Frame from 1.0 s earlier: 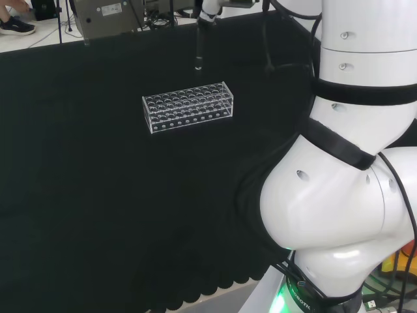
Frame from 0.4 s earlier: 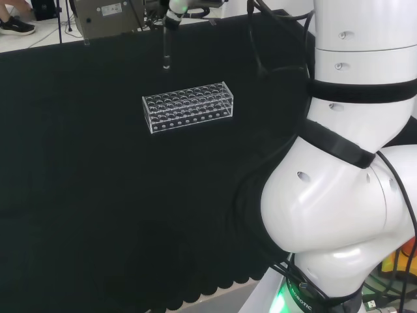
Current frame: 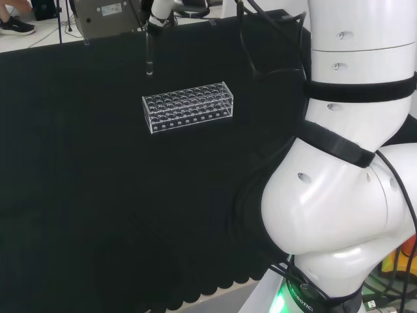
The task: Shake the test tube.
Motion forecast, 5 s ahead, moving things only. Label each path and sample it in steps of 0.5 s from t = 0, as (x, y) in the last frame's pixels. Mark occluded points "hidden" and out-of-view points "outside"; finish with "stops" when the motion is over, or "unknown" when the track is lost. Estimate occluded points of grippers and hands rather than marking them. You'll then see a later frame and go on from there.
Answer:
clear glass test tube: (150, 51) (171, 50) (228, 46) (238, 41) (217, 41) (176, 43) (173, 45) (219, 40) (248, 36) (218, 39) (194, 40)
robot's hand: (159, 29) (180, 30) (236, 25) (261, 17) (225, 22) (174, 23) (181, 23) (225, 19) (255, 14) (228, 17) (185, 18)

